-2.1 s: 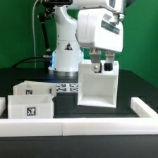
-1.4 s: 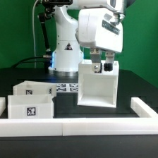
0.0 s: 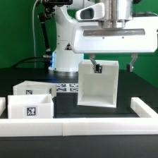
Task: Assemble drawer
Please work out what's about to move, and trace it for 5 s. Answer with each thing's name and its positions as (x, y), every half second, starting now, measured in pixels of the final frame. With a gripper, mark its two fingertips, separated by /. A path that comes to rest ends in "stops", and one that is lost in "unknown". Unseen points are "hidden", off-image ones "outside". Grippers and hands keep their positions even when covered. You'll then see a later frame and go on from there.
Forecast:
white drawer housing: (98, 83) (98, 83) (98, 83) (98, 83) (98, 83) (97, 83) (97, 84) (98, 88) (104, 93) (106, 96) (109, 94)
gripper: (100, 71)/(127, 70) (103, 59)/(128, 59) (107, 60)/(130, 60) (105, 65)/(128, 65) (109, 69)/(126, 69) (117, 69)/(118, 69) (117, 69)/(118, 69) (119, 73)/(120, 73) (127, 77)/(128, 77) (130, 79)/(132, 79) (132, 78)/(134, 78)

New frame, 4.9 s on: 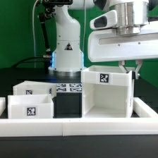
white drawer housing: (108, 95) (112, 94) (115, 94) (121, 95) (127, 97) (128, 98) stops
gripper: (131, 78)/(133, 78) (132, 80)/(133, 80) (130, 79)/(131, 79) (130, 79)/(131, 79) (134, 82)/(135, 82) (136, 83)/(136, 83) (130, 80)/(142, 81) (114, 67)/(133, 63) (108, 68)/(133, 65) (99, 66)/(130, 61) (82, 67)/(112, 63)

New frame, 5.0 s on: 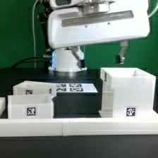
white drawer with knob: (31, 108) (31, 108) (31, 108) (31, 108) (31, 108) (31, 108) (31, 108) (30, 108) (29, 105) (28, 100) (28, 98)
gripper: (82, 67)/(112, 63) (60, 75)/(90, 73) (46, 80)/(75, 78) (37, 87)/(65, 86) (37, 90)/(64, 89) (37, 101)/(62, 99) (35, 108)/(60, 108) (41, 110)/(56, 109) (48, 110)/(49, 109) (49, 104)/(51, 104) (42, 100)/(43, 100)

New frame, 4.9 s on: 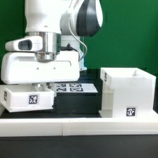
white drawer with knob: (27, 98) (31, 99) (48, 101) (55, 103) (62, 103) (61, 103) (70, 104) (75, 105) (84, 106) (88, 108) (90, 109)
gripper: (42, 100)/(43, 100) (44, 100)/(45, 100) (53, 100)/(53, 100) (53, 101)/(53, 100) (61, 101)/(61, 101) (48, 102)/(47, 101) (61, 102)/(61, 102) (66, 104)/(66, 103) (74, 104)/(73, 103) (77, 105)/(77, 104) (79, 105)/(79, 105)

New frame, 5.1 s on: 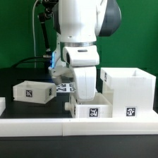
white drawer with knob: (90, 109) (92, 109) (92, 110) (90, 111) (88, 111) (86, 110) (84, 110) (85, 110) (88, 110) (91, 111) (93, 111)
gripper: (80, 106)/(80, 105) (82, 106)/(82, 106) (82, 108)/(82, 108) (82, 109)/(82, 108) (75, 109)/(75, 108) (70, 109)/(70, 109) (76, 109)/(76, 108) (77, 108)/(77, 107) (79, 108)/(79, 107) (83, 108)/(82, 108) (82, 108)/(82, 108)

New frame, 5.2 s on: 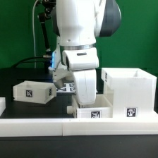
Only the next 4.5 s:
white drawer with knob: (93, 111) (93, 112) (96, 113) (95, 113) (97, 113) stops
gripper: (83, 108)/(83, 108) (83, 109)/(83, 109) (82, 110)/(82, 110) (86, 110)/(85, 110) (89, 110)/(89, 110) (88, 110)/(88, 110) (88, 110)/(88, 110) (88, 110)/(88, 110) (87, 111)/(87, 110) (88, 113)/(86, 107)

